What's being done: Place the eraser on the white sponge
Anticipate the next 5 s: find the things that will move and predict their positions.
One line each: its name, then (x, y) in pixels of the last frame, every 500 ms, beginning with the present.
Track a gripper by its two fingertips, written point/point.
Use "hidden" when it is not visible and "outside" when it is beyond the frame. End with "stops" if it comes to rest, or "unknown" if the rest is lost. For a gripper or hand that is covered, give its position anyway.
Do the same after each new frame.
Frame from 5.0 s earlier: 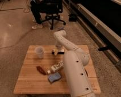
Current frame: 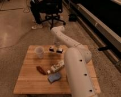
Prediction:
black and white eraser: (56, 50) (57, 51) (58, 52) (58, 53) (59, 54) (60, 55) (60, 56) (61, 56) (61, 57) (61, 55) (61, 52)
robot's right gripper: (54, 52)/(57, 48) (56, 54)/(59, 49) (57, 54)/(60, 50) (59, 57)/(61, 52) (58, 56)/(60, 52) (59, 57)/(61, 53) (59, 57)/(61, 53) (60, 58)/(61, 54) (60, 59)/(62, 54) (60, 57)/(61, 54) (60, 52)/(61, 52)

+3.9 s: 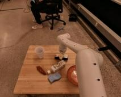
black and white eraser: (61, 57) (61, 56) (61, 52) (61, 52) (61, 52) (62, 53) (62, 53) stops
robot's right gripper: (60, 59)/(62, 54) (60, 57)/(61, 54) (60, 53)/(60, 52) (61, 52)/(61, 51) (62, 54)/(62, 54) (63, 56)/(63, 51) (62, 57)/(63, 52) (63, 57)/(63, 51) (61, 56)/(61, 51) (61, 57)/(62, 52) (62, 56)/(62, 52)

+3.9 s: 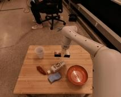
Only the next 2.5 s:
black and white eraser: (62, 54) (63, 53) (63, 53) (62, 56) (60, 63) (59, 68)
robot's right gripper: (61, 57)/(61, 51) (61, 56)/(62, 51) (62, 56)/(62, 51) (61, 57)/(61, 56) (58, 63)/(58, 63) (57, 68)/(57, 67)

